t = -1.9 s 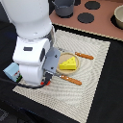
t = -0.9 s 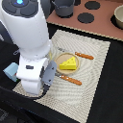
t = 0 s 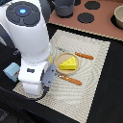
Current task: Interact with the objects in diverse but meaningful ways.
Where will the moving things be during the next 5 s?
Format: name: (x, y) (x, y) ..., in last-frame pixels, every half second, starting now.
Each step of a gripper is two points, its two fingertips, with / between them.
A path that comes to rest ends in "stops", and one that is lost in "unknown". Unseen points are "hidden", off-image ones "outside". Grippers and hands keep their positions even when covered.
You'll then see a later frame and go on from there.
red toy tomato: hidden hidden hidden hidden hidden hidden (71, 40) (73, 39) (76, 36) (78, 36) (78, 38)
gripper: (41, 86)/(47, 69) (41, 86)/(47, 69) (42, 82)/(45, 73) (43, 83)/(46, 74) (48, 77)/(51, 66) (59, 61)/(60, 51) (70, 47)/(69, 38) (78, 37)/(77, 29) (82, 33)/(80, 26) (80, 39)/(78, 33) (80, 40)/(77, 33)

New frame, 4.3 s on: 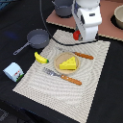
red toy tomato: (78, 35) (78, 37) (78, 40) (77, 41) (77, 41) (77, 41) hidden hidden hidden hidden hidden
gripper: (81, 38)/(78, 31) (80, 39)/(77, 33) (82, 42)/(77, 31) (89, 37)/(85, 24) (82, 46)/(80, 32) (75, 56)/(75, 41) (71, 63)/(72, 48) (69, 67)/(70, 52) (68, 69)/(69, 54) stops

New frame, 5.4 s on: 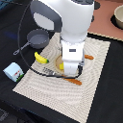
yellow cheese wedge: (69, 64) (69, 63) (70, 60) (69, 57) (66, 58) (65, 60) stops
gripper: (69, 68)/(70, 54) (69, 67)/(70, 55) (69, 65)/(69, 58) (68, 61)/(68, 55) (62, 56)/(61, 53) (63, 53)/(63, 51) (64, 45)/(64, 44) (66, 48)/(64, 41) (68, 54)/(65, 40) (69, 59)/(66, 45) (69, 63)/(66, 49)

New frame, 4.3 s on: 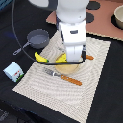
yellow cheese wedge: (65, 60) (65, 60) (65, 60) (65, 60) (65, 60) (65, 60) (68, 54) (66, 46) (57, 40) (50, 35) (43, 34)
gripper: (69, 57)/(66, 43) (69, 61)/(66, 47) (68, 65)/(66, 51) (68, 65)/(66, 51) (68, 64)/(66, 51) (68, 61)/(66, 54) (73, 58)/(71, 50) (71, 47)/(69, 39) (61, 39)/(59, 32) (52, 34)/(50, 27) (45, 31)/(44, 24)

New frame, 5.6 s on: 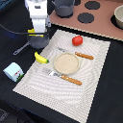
yellow cheese wedge: (36, 33) (35, 33) (39, 39) stops
gripper: (39, 32)/(38, 26) (37, 33)/(37, 28) (38, 36)/(36, 26) (38, 34)/(37, 24) (37, 35)/(38, 24) (35, 39)/(38, 27) (34, 42)/(37, 31) (35, 44)/(38, 33) (34, 47)/(38, 35) (33, 50)/(38, 38) (32, 52)/(37, 40)

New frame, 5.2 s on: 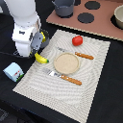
yellow cheese wedge: (39, 38) (39, 38) (39, 39) (40, 39) (43, 38) (53, 30) (64, 22) (75, 14) (83, 9) (88, 9) (90, 9)
gray frying pan: (36, 40) (36, 40) (37, 40) (37, 41) (39, 40) (49, 32) (60, 24) (72, 16) (81, 12) (85, 12) (87, 12)
gripper: (32, 53)/(36, 41) (31, 53)/(36, 41) (33, 49)/(35, 45) (34, 47)/(34, 47) (35, 47)/(36, 46) (41, 37)/(42, 37) (54, 22)/(54, 22) (67, 15)/(67, 15) (75, 15)/(76, 15) (82, 16)/(82, 16) (85, 15)/(85, 14)

